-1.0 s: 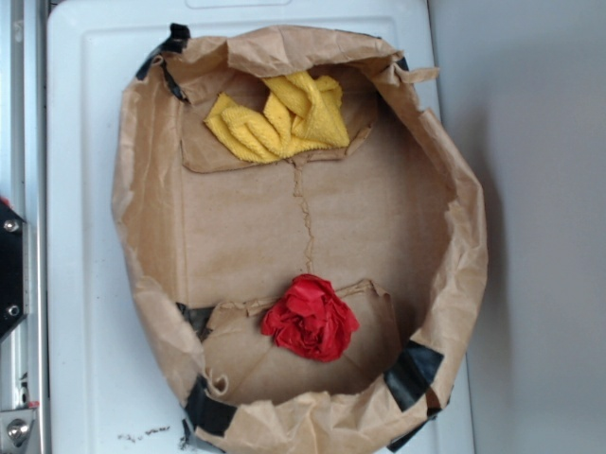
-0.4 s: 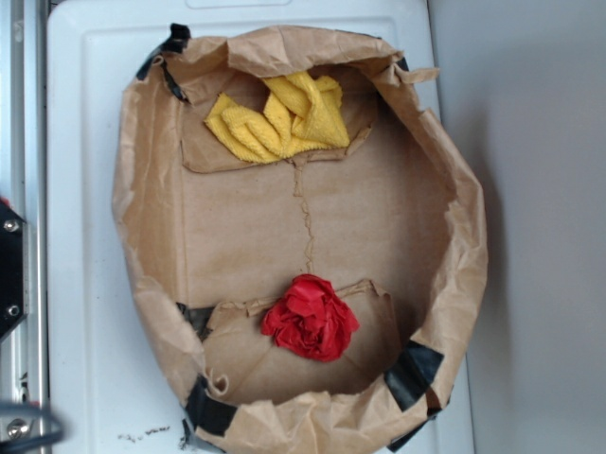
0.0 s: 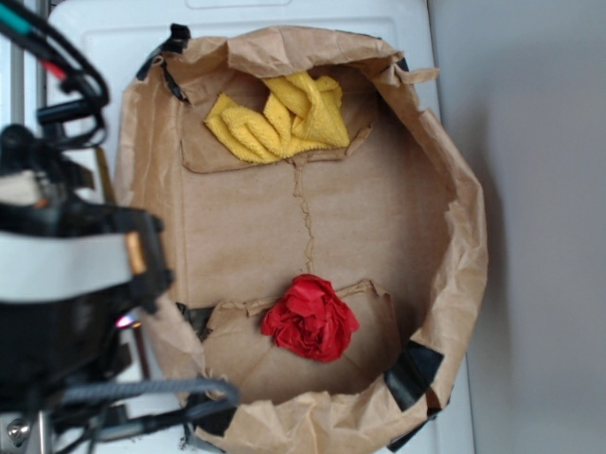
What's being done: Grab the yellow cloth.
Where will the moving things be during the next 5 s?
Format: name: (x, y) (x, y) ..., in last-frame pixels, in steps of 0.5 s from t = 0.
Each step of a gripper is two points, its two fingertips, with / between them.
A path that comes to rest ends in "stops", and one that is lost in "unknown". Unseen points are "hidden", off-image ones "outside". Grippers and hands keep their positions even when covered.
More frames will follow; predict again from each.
black robot gripper: (99, 336)/(76, 208) (201, 288)/(166, 166) (284, 241)/(241, 123) (288, 239)/(243, 124) (295, 227)/(235, 126) (309, 212)/(246, 121) (327, 194)/(270, 109) (317, 165)/(268, 87) (294, 137)/(260, 76) (271, 141)/(254, 97) (251, 137)/(248, 112)

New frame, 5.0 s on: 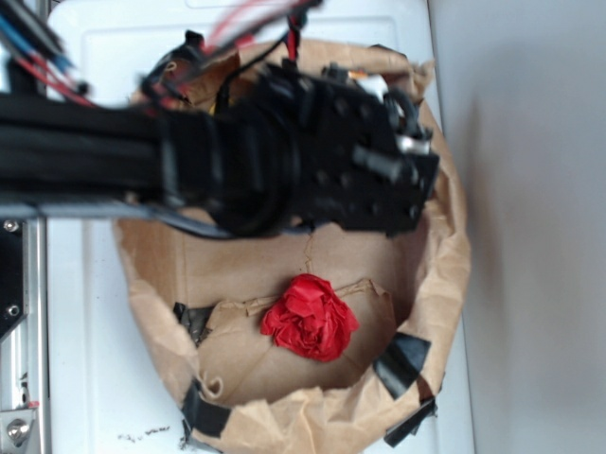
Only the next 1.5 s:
black robot gripper: (251, 137)/(248, 112) (237, 141)/(239, 119) (237, 145)/(239, 125) (242, 132)/(239, 117)

